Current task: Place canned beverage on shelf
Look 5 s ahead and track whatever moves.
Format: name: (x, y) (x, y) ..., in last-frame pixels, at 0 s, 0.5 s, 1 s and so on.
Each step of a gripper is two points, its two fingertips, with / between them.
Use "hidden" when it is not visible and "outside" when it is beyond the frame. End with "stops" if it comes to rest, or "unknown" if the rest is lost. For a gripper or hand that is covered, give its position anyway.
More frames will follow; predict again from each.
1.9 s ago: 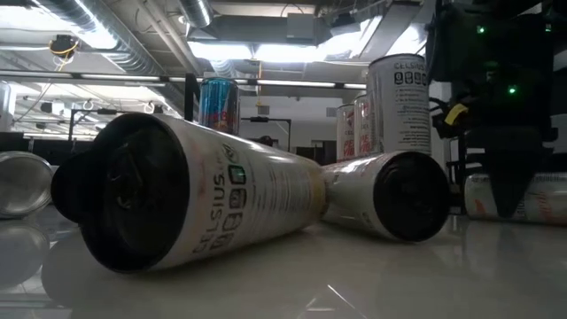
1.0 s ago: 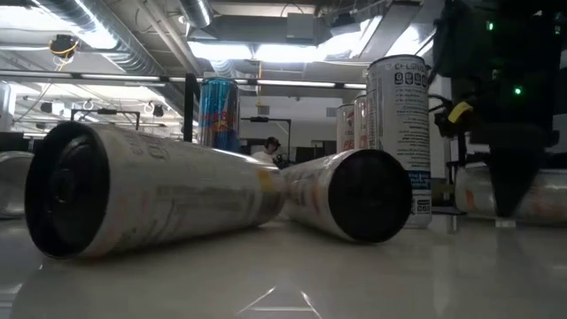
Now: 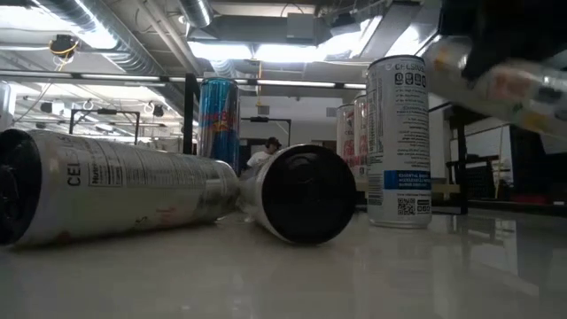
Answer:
white Celsius Tropical Vibe can: (503, 88) (517, 21) (547, 5) (544, 25) (522, 66) (491, 87) (460, 108) (458, 113) (464, 113) (470, 113) (468, 115)
white Celsius can with black lid: (292, 191) (282, 191) stops
white Celsius can with black lid: (115, 188) (104, 187) stops
robot's left gripper: outside outside outside outside outside outside outside outside (366, 5)/outside (379, 27)/outside (391, 41)/outside
robot's right gripper: (466, 74)/(456, 105) outside/(468, 20) outside outside outside/(436, 49) (409, 46)/(378, 86) (410, 47)/(377, 87) (409, 45)/(378, 90) (414, 42)/(382, 98) (425, 36)/(388, 101) (414, 44)/(384, 103)

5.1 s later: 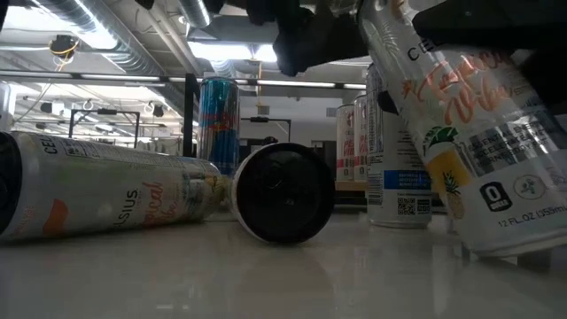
white Celsius Tropical Vibe can: (468, 115) (447, 88) (441, 74) (437, 70) (436, 70) (439, 74) (446, 48) (452, 21) (457, 0) hidden hidden
robot's left gripper: (390, 44)/outside (395, 33)/outside (395, 32)/outside (397, 27)/outside (398, 19)/outside (398, 16)/outside outside outside outside outside outside
robot's right gripper: (414, 41)/(383, 101) outside/(352, 64) outside/(353, 63) outside/(353, 61) outside/(351, 61) outside/(352, 65) outside/(390, 24) outside/(405, 7) outside/(399, 0) outside/(433, 92) outside/(458, 137)

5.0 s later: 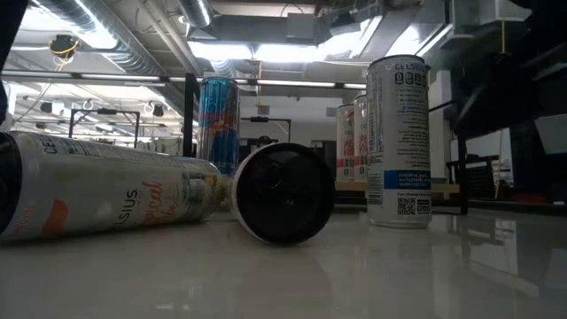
white Celsius Tropical Vibe can: hidden hidden (316, 107) (317, 119) (318, 130) (318, 139) stops
robot's left gripper: outside (331, 28)/(341, 13) (320, 83)/(328, 75) (318, 109)/(324, 102) (321, 113)/(327, 107) (319, 114)/(326, 109) (320, 114)/(327, 108) (320, 114)/(327, 108) (319, 114)/(327, 109) (318, 114)/(328, 108) (319, 100)/(330, 92)
robot's right gripper: outside/(458, 137) (561, 126)/(461, 158) (555, 131)/(461, 161) (531, 130)/(454, 159) (517, 131)/(448, 158) (518, 131)/(448, 158) (523, 132)/(451, 159) stops

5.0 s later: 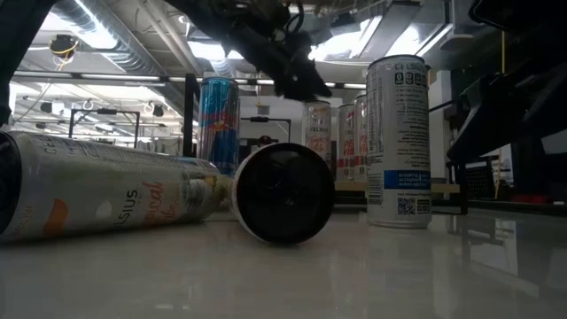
white Celsius can with black lid: (101, 187) (101, 187) (101, 187) (101, 187) (101, 187) (101, 187) (101, 187) (101, 187) (85, 186) stops
robot's left gripper: (319, 100)/(330, 92) (314, 48)/(324, 35) (270, 33)/(279, 2) (226, 23)/outside (240, 15)/outside outside (316, 74)/(260, 56) (292, 166)/(212, 184) (301, 198)/(231, 227) (303, 195)/(250, 219) (302, 196)/(258, 212)
robot's right gripper: (523, 133)/(451, 160) (534, 133)/(455, 162) (534, 132)/(455, 161) (532, 131)/(454, 160) (532, 129)/(454, 159) (530, 123)/(452, 156) (529, 117)/(451, 153) (517, 113)/(449, 153) (515, 112)/(449, 154) (513, 103)/(448, 150) outside/(428, 98)

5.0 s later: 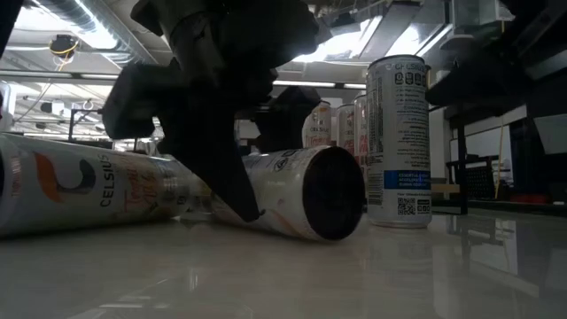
white Celsius can with black lid: (280, 192) (291, 170) (332, 114) (373, 58) (415, 2) (420, 0) stops
robot's left gripper: (302, 196)/(258, 212) (325, 181)/(290, 181) (390, 111)/(373, 73) (448, 18)/outside outside outside outside outside outside outside outside
robot's right gripper: outside/(428, 98) outside/(422, 79) outside outside outside outside outside outside outside outside outside

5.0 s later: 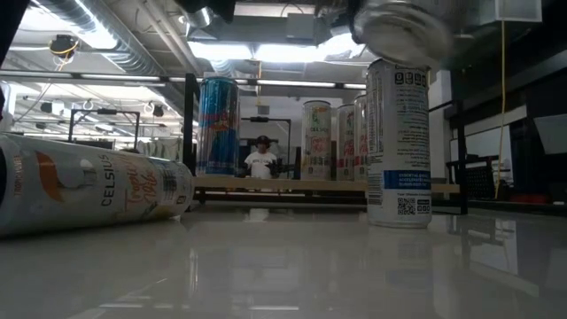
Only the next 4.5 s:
white Celsius can with black lid: (420, 0) hidden hidden (383, 0) (363, 31) (342, 71) (336, 110) (333, 121) (334, 132) (336, 135)
robot's left gripper: outside outside (416, 72)/outside (361, 93)/(347, 32) (293, 52)/(274, 13) (224, 37)/(209, 4) (217, 35)/(200, 1) (213, 28)/outside (214, 26)/outside (215, 23)/outside
robot's right gripper: outside outside outside outside outside (344, 49)/(333, 60) (335, 88)/(324, 96) (335, 101)/(322, 107) (335, 110)/(322, 115) (338, 110)/(321, 116)

